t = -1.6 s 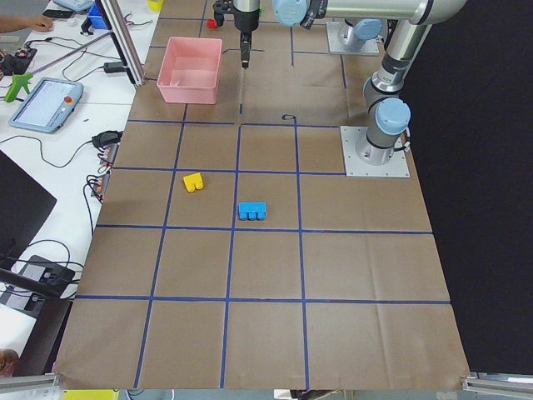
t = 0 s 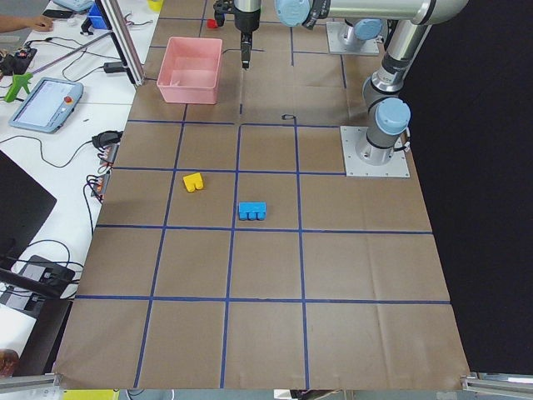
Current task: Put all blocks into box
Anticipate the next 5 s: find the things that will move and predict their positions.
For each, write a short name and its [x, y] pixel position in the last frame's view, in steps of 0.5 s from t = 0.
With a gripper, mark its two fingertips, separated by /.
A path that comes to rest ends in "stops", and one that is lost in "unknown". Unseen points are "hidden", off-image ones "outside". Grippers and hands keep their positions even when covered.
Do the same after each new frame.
robot's left gripper: [242, 75]/[244, 57] [243, 116]/[243, 96] [254, 172]/[252, 148] [250, 203]/[250, 178] [249, 211]/[247, 187] [249, 220]/[247, 197] [248, 222]/[245, 200] [247, 223]/[245, 202] [246, 222]/[244, 201] [244, 218]/[243, 204] [241, 215]/[241, 206]
robot's right gripper: outside outside outside outside outside outside outside outside [253, 8]/outside [256, 9]/[258, 0] [258, 10]/[260, 1]

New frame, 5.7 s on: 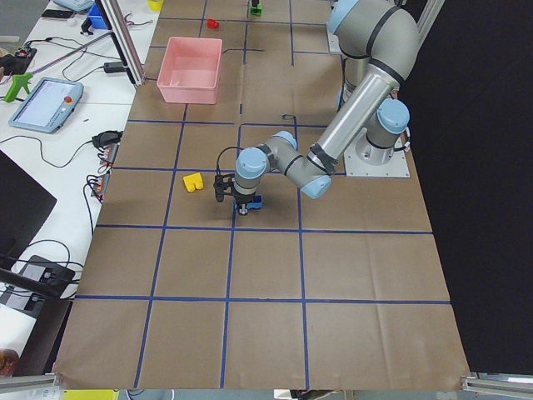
blue block: [249, 202] [241, 189] [234, 176] [217, 129] [200, 80] [196, 68] [192, 65] [182, 85] [182, 85] [182, 85] hidden
green block: [256, 10] [256, 10] [256, 10] hidden hidden hidden hidden hidden hidden hidden [189, 41]
robot's left gripper: [239, 207]/[239, 206] [234, 202]/[234, 201] [221, 179]/[221, 177] [198, 129]/[198, 128] [188, 76]/[188, 75] [187, 62]/[187, 61] [186, 69]/[186, 67] [179, 70]/[180, 57] [168, 80]/[167, 62] [164, 110]/[162, 91] [171, 150]/[169, 128]
robot's right gripper: [258, 13]/[259, 5] [258, 13]/[260, 6] [260, 13]/[261, 6] [260, 11]/[261, 5] outside outside outside outside [210, 1]/outside [198, 32]/[201, 30] [192, 44]/[196, 42]

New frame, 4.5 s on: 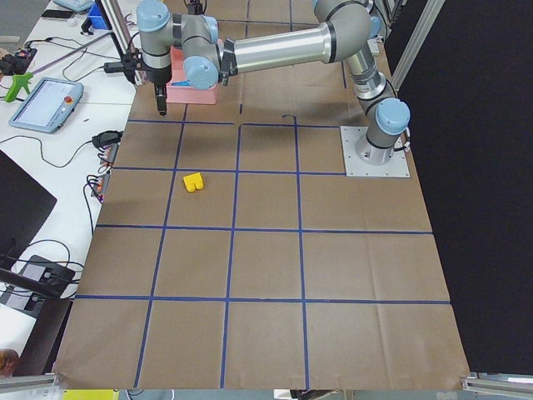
yellow block: [193, 182] [193, 182] [193, 182] [193, 182] [193, 182] [193, 182] [193, 182] [193, 182] [192, 179] [190, 174] [187, 169]
green block: hidden [189, 41] [194, 70] [195, 74] stops
robot's left gripper: [164, 110]/[162, 90] [170, 149]/[168, 127] [188, 165]/[183, 145] [198, 175]/[191, 156] [201, 185]/[194, 167] [198, 187]/[191, 169] [198, 191]/[191, 173] [197, 193]/[191, 175] [196, 191]/[191, 179] [196, 190]/[192, 179] [189, 181]/[186, 168]
robot's right gripper: [198, 31]/[201, 29] [192, 44]/[196, 42] [192, 46]/[198, 43] [193, 38]/[198, 32] [204, 18]/[208, 9] [207, 4]/outside [216, 9]/outside [220, 19]/[221, 7] [217, 23]/[219, 12] [215, 29]/[218, 18] [214, 29]/[217, 19]

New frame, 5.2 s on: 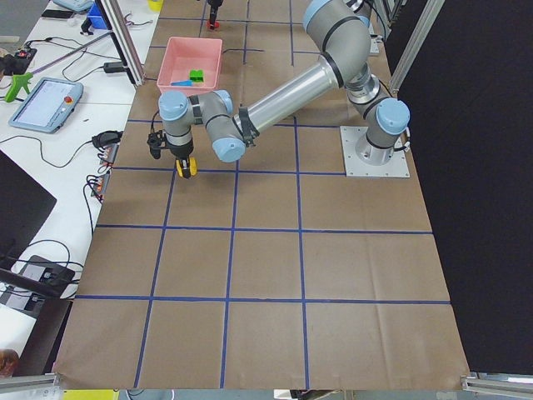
yellow block: [187, 167] [175, 103] [179, 65] [184, 65] [186, 76] stops
red block: [212, 23] hidden hidden hidden hidden hidden [202, 30] [200, 34] [197, 40] [202, 55] [205, 61]
robot's left gripper: [186, 167]/[184, 154] [173, 111]/[175, 98] [178, 73]/[180, 62] [183, 73]/[185, 63] [180, 72]/[183, 57] [183, 62]/[188, 48] [207, 59]/[212, 43] [231, 65]/[236, 47] [241, 65]/[245, 47] stops
robot's right gripper: [214, 29]/[216, 19] [213, 30]/[216, 21] [213, 28]/[214, 22] [210, 20]/[211, 16] [211, 10]/[212, 6] [212, 8]/[213, 6] [205, 25]/[208, 24] [197, 43]/[201, 42] [190, 41]/[199, 39] [188, 34]/[200, 30] [203, 14]/[209, 4]

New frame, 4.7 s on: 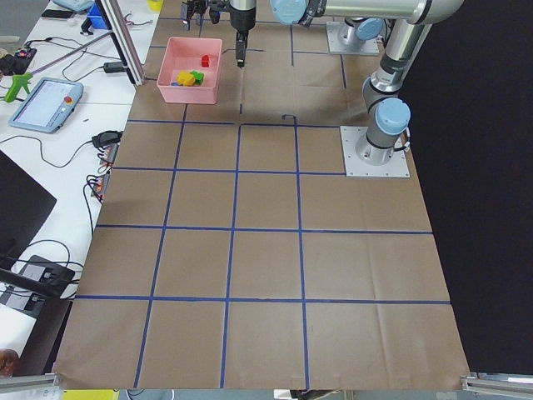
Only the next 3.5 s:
robot's right gripper: [190, 27]/[200, 22] [213, 8]/outside [249, 5]/outside [262, 4]/outside stops

